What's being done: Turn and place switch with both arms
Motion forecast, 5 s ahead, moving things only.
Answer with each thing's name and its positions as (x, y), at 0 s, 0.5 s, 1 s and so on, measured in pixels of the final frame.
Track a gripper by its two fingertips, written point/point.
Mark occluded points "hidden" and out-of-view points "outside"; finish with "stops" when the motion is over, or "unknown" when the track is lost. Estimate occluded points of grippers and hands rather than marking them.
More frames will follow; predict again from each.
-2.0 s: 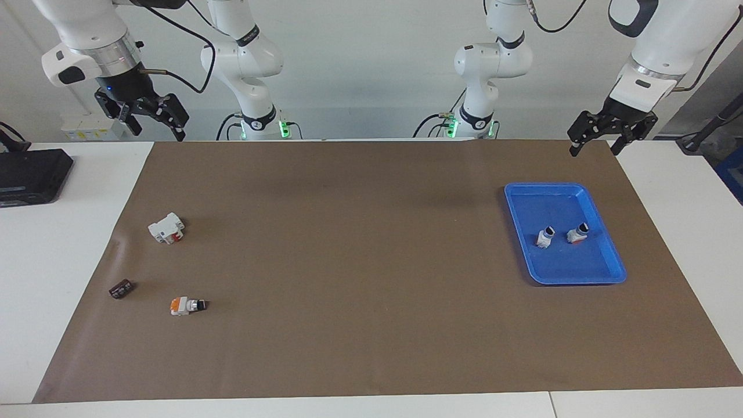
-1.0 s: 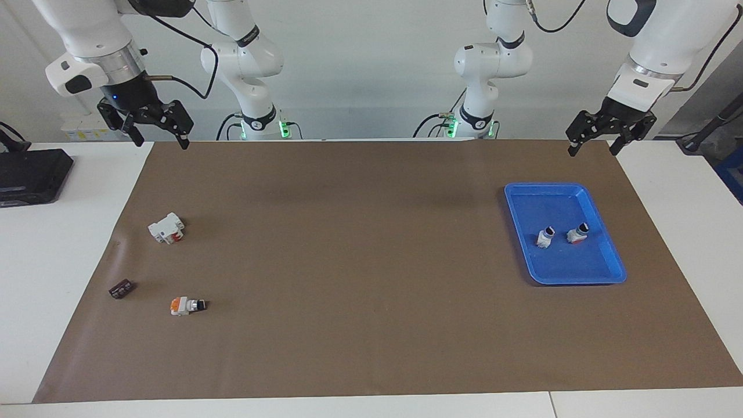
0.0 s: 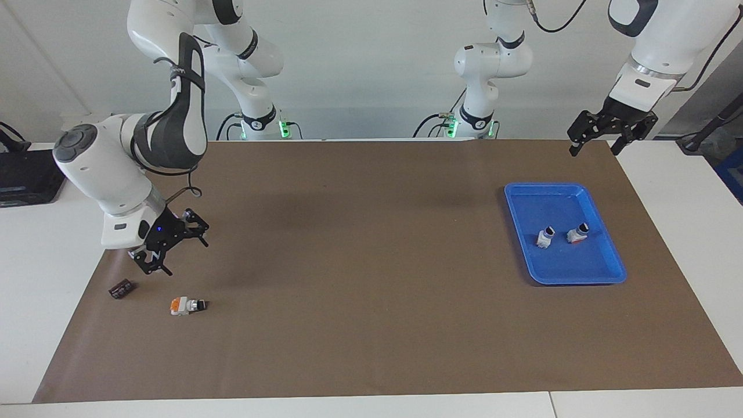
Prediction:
white and orange rotary switch with black knob: (188, 307) (188, 307) (188, 307) (188, 307) (188, 307) (188, 306) (193, 300) (220, 246) (273, 218) (338, 205) (370, 191)
robot's left gripper: (575, 153)/(614, 152) (576, 153)/(615, 152) (576, 153)/(615, 152) (576, 153)/(615, 152) (576, 153)/(615, 152) (576, 153)/(615, 151) (576, 153)/(615, 151) (578, 153)/(616, 152) (561, 167)/(593, 166) (519, 174)/(533, 175) (467, 182)/(473, 183)
robot's right gripper: (171, 274)/(204, 248) (164, 311)/(183, 279) (171, 317)/(184, 285) (169, 322)/(182, 291) (174, 321)/(184, 296) (177, 318)/(184, 301) (183, 313)/(188, 299) (211, 256)/(216, 240) (261, 230)/(264, 214) (330, 215)/(332, 200) (363, 202)/(365, 187)

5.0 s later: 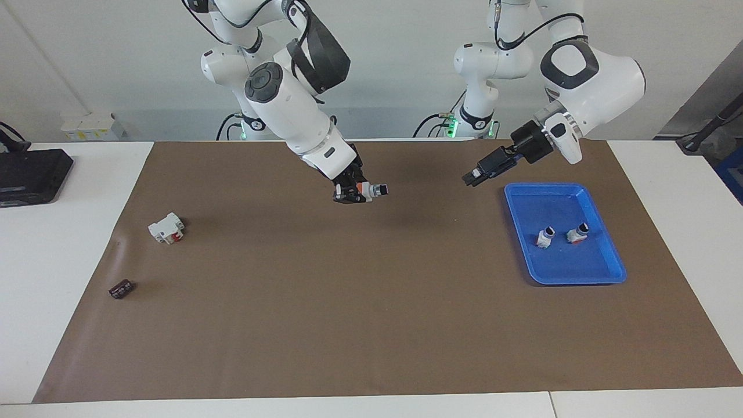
white and orange rotary switch with black knob: (371, 190) (397, 182) (406, 179) (406, 179) (406, 179) (406, 179) (405, 180) stops
robot's left gripper: (465, 182)/(471, 183) (445, 179)/(450, 180) (426, 176)/(432, 177) (426, 172)/(432, 172) (421, 173)/(427, 173) (414, 178)/(419, 178) (414, 178)/(417, 178) (415, 178)/(416, 178) (415, 179)/(416, 179) (415, 185)/(416, 183) (418, 188)/(418, 185)
robot's right gripper: (363, 201)/(366, 187) (387, 195)/(388, 181) (397, 190)/(398, 177) (397, 190)/(398, 176) (397, 190)/(398, 176) (397, 190)/(398, 177) (395, 192)/(396, 179) stops

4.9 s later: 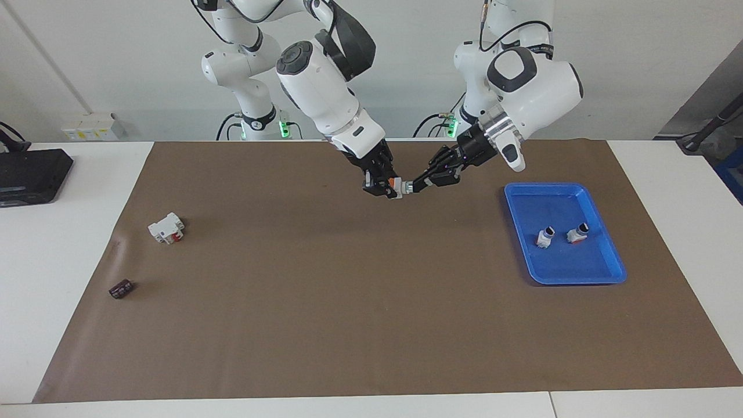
white and orange rotary switch with black knob: (404, 186) (406, 186) (406, 186) (410, 186) (420, 195) (485, 214) (558, 219) (595, 234) (594, 252) (587, 261) (575, 262)
robot's left gripper: (417, 187)/(417, 185) (420, 188)/(420, 185) (421, 187)/(421, 185) (427, 188)/(426, 186) (437, 194)/(436, 191) (508, 212)/(507, 209) (585, 214)/(584, 212) (622, 223)/(622, 221) (606, 252)/(608, 250) (596, 258)/(599, 256) (583, 259)/(586, 257)
robot's right gripper: (394, 197)/(396, 183) (396, 195)/(398, 182) (397, 194)/(399, 181) (395, 193)/(399, 172) (371, 201)/(381, 169) (282, 235)/(307, 203) (197, 239)/(241, 221) (141, 202)/(187, 196) (121, 150)/(165, 150) (122, 146)/(166, 147) (131, 145)/(176, 145)

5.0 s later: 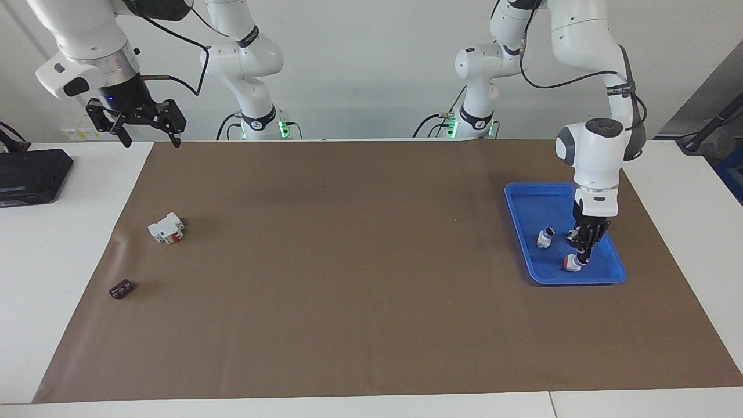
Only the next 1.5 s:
robot's left gripper: (583, 259)/(586, 257) (586, 256)/(591, 253) (590, 239)/(614, 227) (573, 201)/(603, 192)

